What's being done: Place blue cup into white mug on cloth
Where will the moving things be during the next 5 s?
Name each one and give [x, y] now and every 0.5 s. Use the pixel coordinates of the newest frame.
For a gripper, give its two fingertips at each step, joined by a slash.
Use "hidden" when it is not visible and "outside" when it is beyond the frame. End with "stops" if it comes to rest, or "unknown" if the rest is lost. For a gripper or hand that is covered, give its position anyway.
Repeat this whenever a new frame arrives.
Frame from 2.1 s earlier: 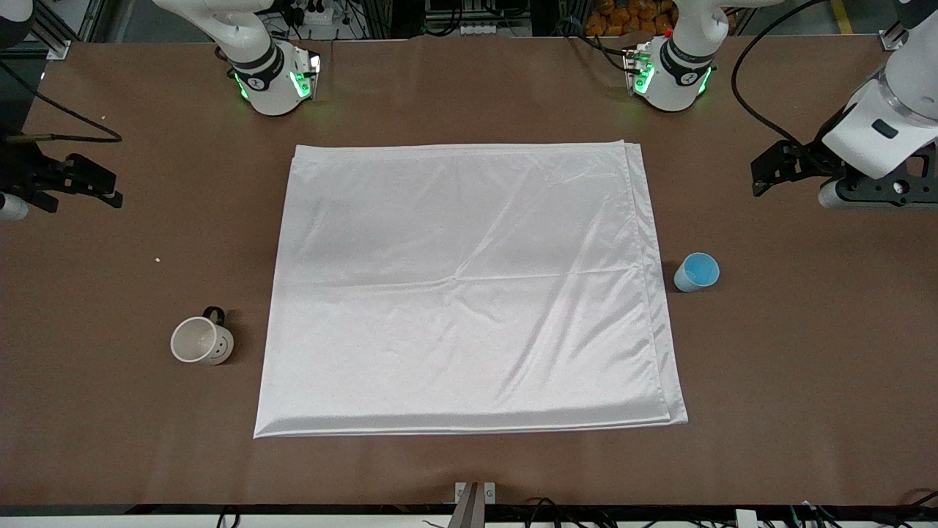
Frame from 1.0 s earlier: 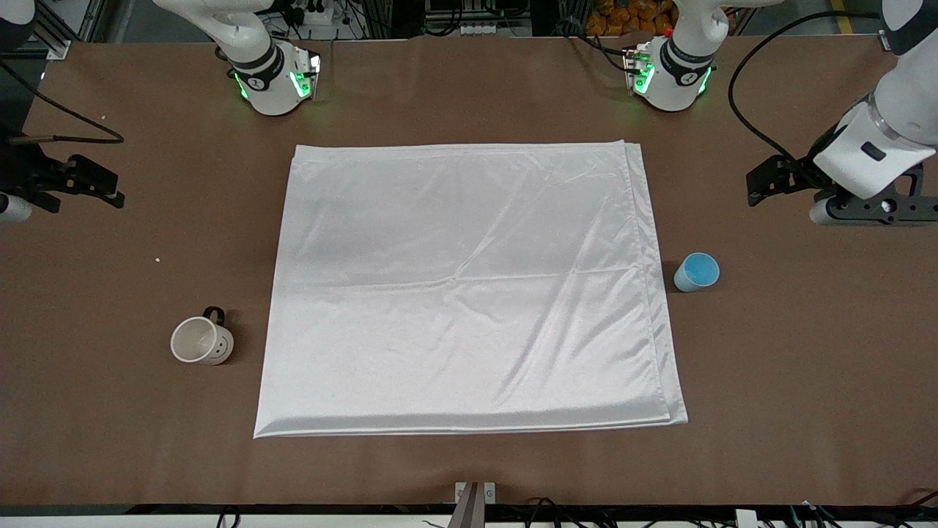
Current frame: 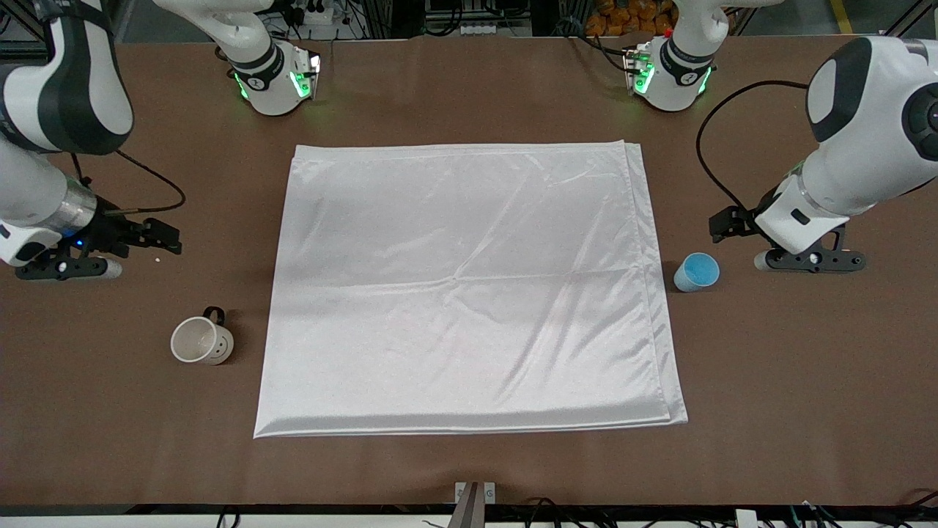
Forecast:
white mug: [202, 339] [202, 339] [202, 339] [202, 339] [206, 343] [247, 341] [312, 336] [375, 328] [431, 308] [478, 292] [483, 291]
blue cup: [696, 271] [696, 271] [696, 271] [696, 271] hidden hidden hidden hidden hidden [767, 251] [768, 238]
robot's left gripper: [716, 239]/[769, 240] [682, 255]/[730, 258] [667, 263]/[711, 266] [660, 273]/[700, 276] [656, 276]/[691, 277] [666, 277]/[673, 278] [672, 279]/[673, 279] [680, 276]/[682, 276] [717, 271]/[719, 271] [754, 239]/[756, 239] [756, 229]/[759, 229]
robot's right gripper: [128, 252]/[176, 249] [163, 282]/[207, 280] [179, 303]/[220, 301] [190, 313]/[229, 312] [207, 318]/[226, 317] [211, 326]/[219, 326] [275, 325]/[284, 325] [388, 294]/[397, 294] [451, 273]/[460, 273] [476, 263]/[484, 263] [475, 267]/[497, 266]

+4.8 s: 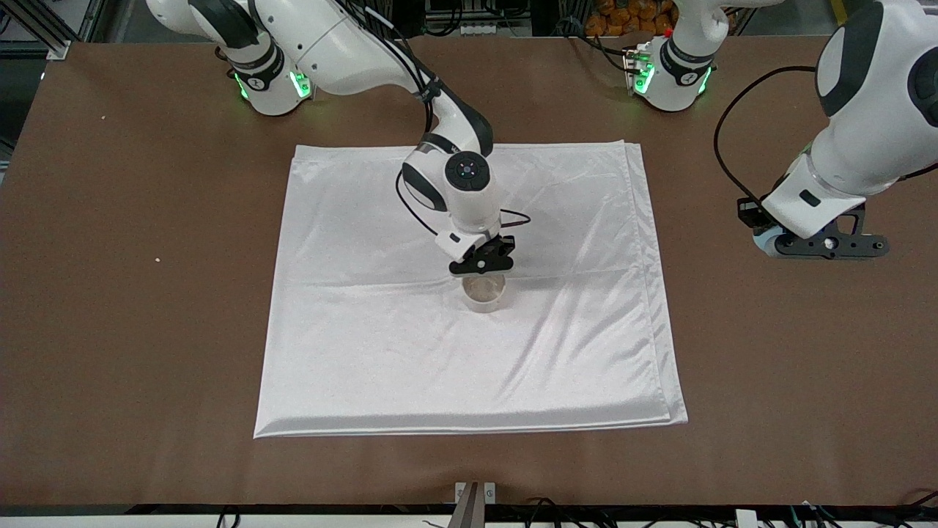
blue cup: [772, 239] [761, 237] hidden [634, 248] [544, 261] [501, 276] [493, 283] [484, 290] stops
robot's left gripper: [757, 231]/[759, 231] [750, 228]/[752, 228] [711, 222]/[713, 222] [612, 237]/[615, 237] [508, 252]/[510, 253] [481, 274]/[482, 275] [473, 276]/[474, 277] [470, 277]/[476, 283] [457, 265]/[487, 289] [509, 218]/[552, 243] [599, 139]/[655, 157]
robot's right gripper: [479, 264]/[491, 263] [464, 264]/[504, 262] [422, 246]/[469, 247] [300, 223]/[356, 225] [139, 203]/[200, 213] [55, 216]/[115, 226] [43, 240]/[103, 245] [49, 243]/[110, 246] [47, 230]/[108, 231] [52, 223]/[112, 222] [60, 215]/[119, 214]

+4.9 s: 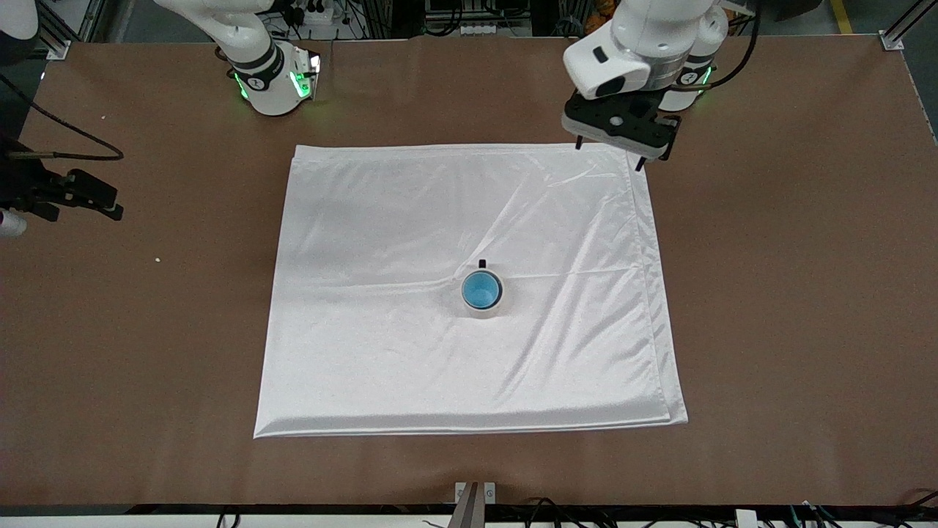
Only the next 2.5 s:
robot's left gripper: [580, 148]/[636, 167] [676, 139]/[735, 146] [711, 150]/[770, 152] [715, 165]/[774, 166] [716, 184]/[776, 185] [712, 184]/[772, 186]

